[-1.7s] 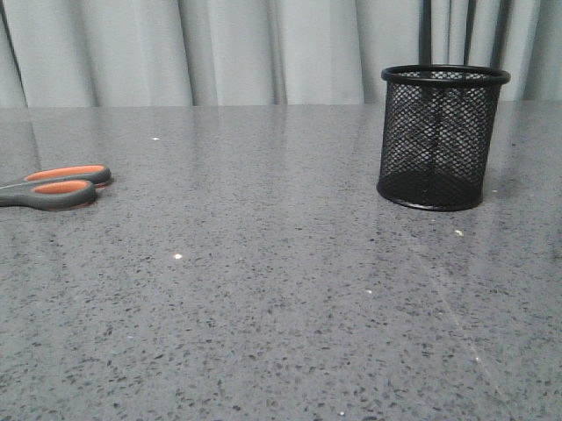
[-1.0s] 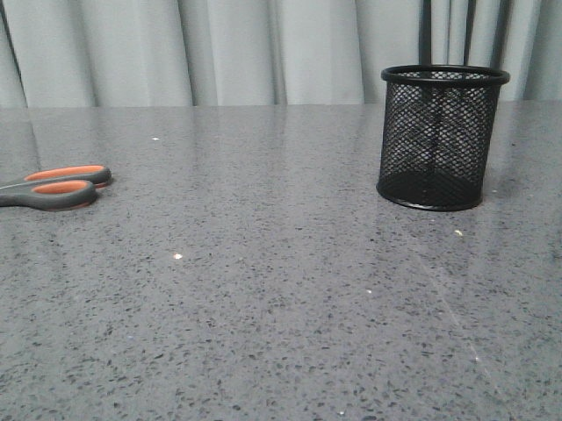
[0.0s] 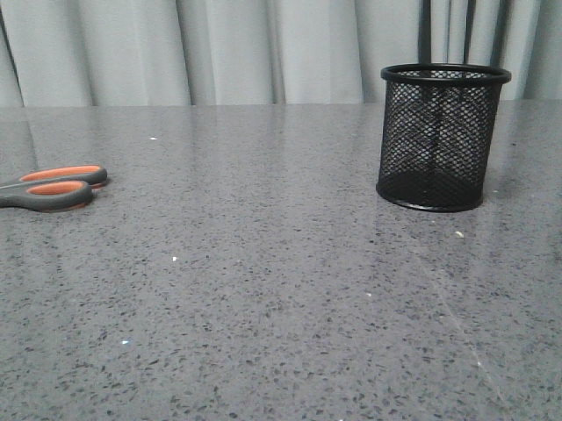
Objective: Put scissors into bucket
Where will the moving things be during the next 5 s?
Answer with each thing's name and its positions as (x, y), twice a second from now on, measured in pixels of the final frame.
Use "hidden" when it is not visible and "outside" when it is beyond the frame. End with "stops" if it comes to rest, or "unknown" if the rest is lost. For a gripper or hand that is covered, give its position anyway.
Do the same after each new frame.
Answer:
grey and orange scissors: (18, 189) (18, 189) (18, 189) (18, 189) (18, 189) (18, 189) (19, 190) (26, 192) (25, 131) hidden hidden

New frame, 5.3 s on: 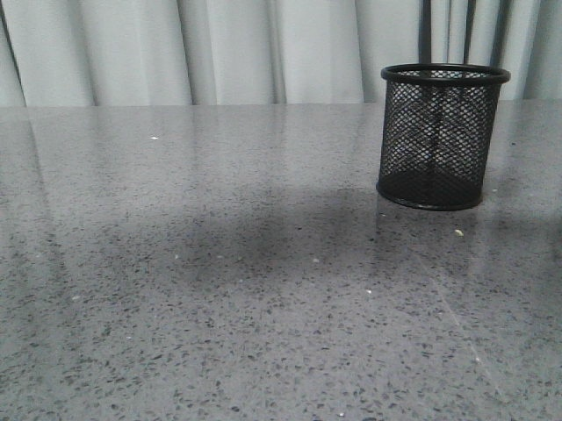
grey and orange scissors: hidden hidden hidden hidden hidden (452, 22) (440, 46) (492, 69) (457, 72) stops
black mesh bucket: (438, 137) (438, 137) (438, 137) (438, 137) (438, 137) (437, 135) (436, 132) (451, 124) (435, 130) stops

